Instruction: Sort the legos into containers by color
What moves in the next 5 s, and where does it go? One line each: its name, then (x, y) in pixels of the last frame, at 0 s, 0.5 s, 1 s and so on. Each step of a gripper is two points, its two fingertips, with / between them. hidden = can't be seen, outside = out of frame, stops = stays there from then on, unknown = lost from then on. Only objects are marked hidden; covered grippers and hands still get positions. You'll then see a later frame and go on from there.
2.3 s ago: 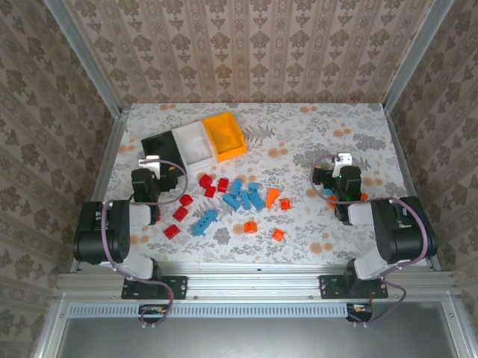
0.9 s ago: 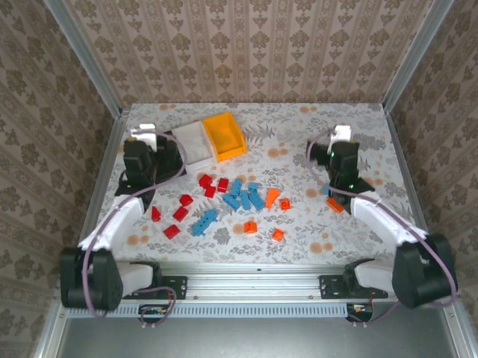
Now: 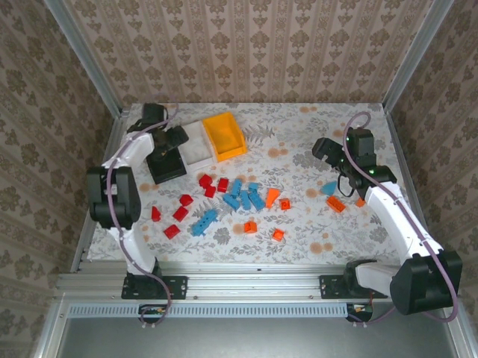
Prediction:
black bin: (164, 157) (179, 151) (204, 141) (207, 143) (210, 145) stops
white bin: (194, 146) (209, 142) (236, 145) (239, 145) (242, 146) stops
yellow bin: (225, 136) (240, 133) (268, 148) (272, 148) (275, 147) stops
blue rounded lego: (329, 188) (329, 188) (329, 188) (329, 188) (329, 188) (329, 188) (325, 188) hidden (282, 153) (276, 155) (276, 155)
robot's left gripper: (166, 150)/(183, 139) (189, 145)/(201, 142) (217, 142)/(224, 143) (224, 144)/(230, 145) (223, 150)/(234, 149) (217, 145)/(239, 141) (184, 169)/(206, 161) (179, 186)/(198, 174) (185, 196)/(204, 184) (199, 190)/(218, 181) (210, 194)/(229, 186)
robot's right gripper: (320, 146)/(342, 158) (318, 152)/(340, 163) (318, 155)/(340, 166) (319, 158)/(341, 168) (323, 170)/(341, 179) (319, 182)/(338, 190) (323, 183)/(332, 187) (299, 153)/(307, 155) (277, 146)/(291, 147) (314, 143)/(336, 150) (353, 188)/(370, 200)

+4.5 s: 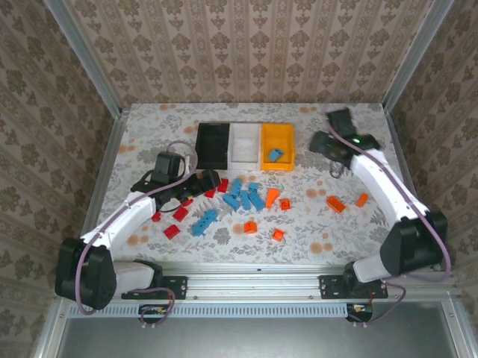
short orange lego: (361, 200) (360, 199) (358, 199) hidden hidden hidden (243, 147) stops
robot's left gripper: (199, 190)/(219, 181) (210, 194)/(229, 186) (210, 196)/(229, 188) (188, 188)/(205, 174) (183, 186)/(198, 172) (191, 189)/(207, 175) (222, 197)/(240, 186) (227, 194)/(244, 184) (226, 193)/(243, 183) (223, 194)/(241, 184) (181, 182)/(197, 166)
robot's right gripper: (316, 144)/(338, 151) (353, 188)/(370, 200) (357, 195)/(362, 199) (292, 145)/(298, 147) (249, 138)/(257, 138) (252, 143)/(268, 142) (314, 200)/(338, 206) (324, 206)/(349, 212) (338, 200)/(358, 209) (336, 202)/(343, 206) (277, 154)/(284, 156)

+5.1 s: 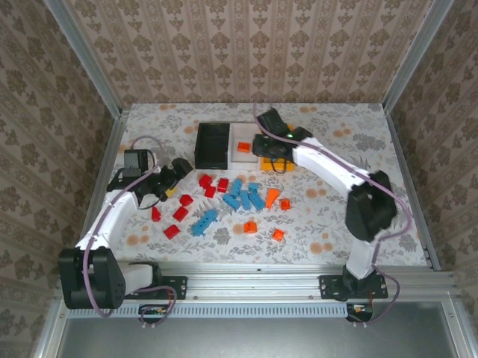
red sloped lego: (155, 214) (155, 214) (155, 214) (155, 214) (156, 213) (160, 213) (177, 169) (209, 148) (219, 142) stops
robot's left gripper: (177, 187)/(192, 170) (171, 202)/(187, 184) (151, 219)/(167, 202) (147, 223)/(162, 209) (151, 218)/(161, 209) (157, 213)/(162, 209) (170, 169)/(175, 167) (214, 142)/(219, 142) (204, 142)/(222, 141) (196, 185)/(211, 185) (201, 177)/(215, 178)
robot's right gripper: (259, 147)/(267, 148) (240, 147)/(253, 146) (243, 150)/(258, 149) (256, 178)/(271, 177) (260, 176)/(273, 176) (263, 175)/(276, 175) (273, 175)/(286, 176) (292, 171)/(305, 174) (293, 173)/(307, 176) (282, 174)/(297, 177) (282, 179)/(297, 181)

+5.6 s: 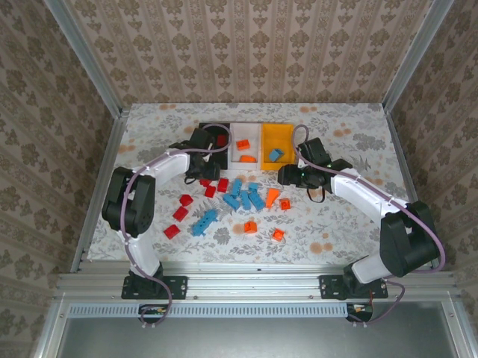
red lego: (205, 181) hidden hidden (215, 151) hidden hidden hidden hidden hidden (214, 156) (213, 156)
robot's left gripper: (198, 174)/(214, 176) (204, 181)/(211, 181) (205, 151)/(213, 151) (207, 141)/(222, 140) (203, 159)/(217, 158) (219, 180)/(231, 181) (220, 180)/(230, 180) (219, 182)/(233, 183) (222, 183)/(228, 183) (208, 135)/(215, 135) (206, 143)/(218, 143)

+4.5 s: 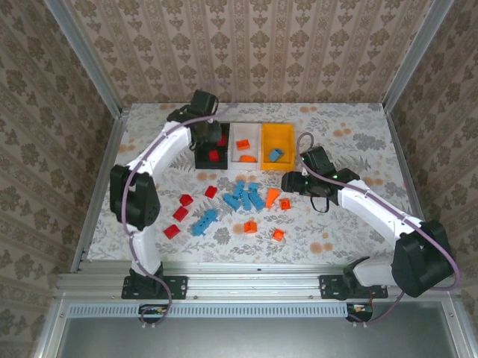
square orange lego: (285, 204) (285, 204) (285, 204) (285, 204) hidden hidden hidden hidden (239, 151) stops
robot's left gripper: (209, 135)/(216, 135) (206, 143)/(217, 143) (196, 138)/(217, 136) (182, 197)/(202, 189) (168, 202)/(189, 189) (167, 209)/(186, 194) (168, 212)/(187, 198) (169, 219)/(187, 203) stops
robot's right gripper: (286, 184)/(302, 186) (283, 186)/(300, 188) (278, 198)/(296, 198) (280, 207)/(294, 207) (284, 204)/(292, 203) (245, 157)/(253, 155) (236, 150)/(248, 146) (241, 187)/(253, 182) (245, 204)/(255, 200) (242, 204)/(252, 201) (244, 201)/(251, 199)

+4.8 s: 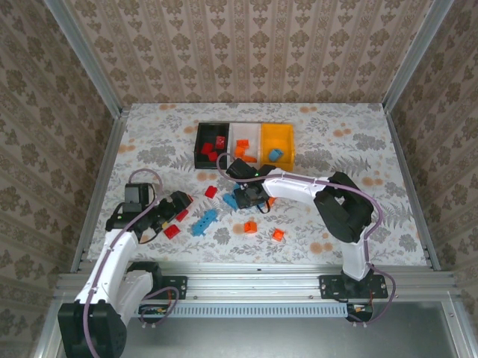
orange wedge lego: (272, 197) (272, 197) (272, 197) (272, 197) (272, 197) (272, 197) (271, 194) (269, 189) (262, 178) (243, 154) (243, 153)
robot's left gripper: (170, 218)/(187, 202) (169, 216)/(187, 201) (170, 217)/(187, 201) (173, 213)/(189, 198) (179, 205)/(194, 189) (180, 198)/(195, 182) (179, 211)/(194, 195) (178, 212)/(194, 196) stops
robot's right gripper: (243, 202)/(252, 199) (244, 201)/(250, 199) (244, 200)/(250, 198) (265, 162)/(271, 161) (274, 139)/(281, 139) (272, 149)/(285, 148) (265, 196)/(284, 195) (269, 192)/(277, 193) (255, 168)/(262, 169) (234, 145)/(242, 144) (236, 145)/(248, 143)

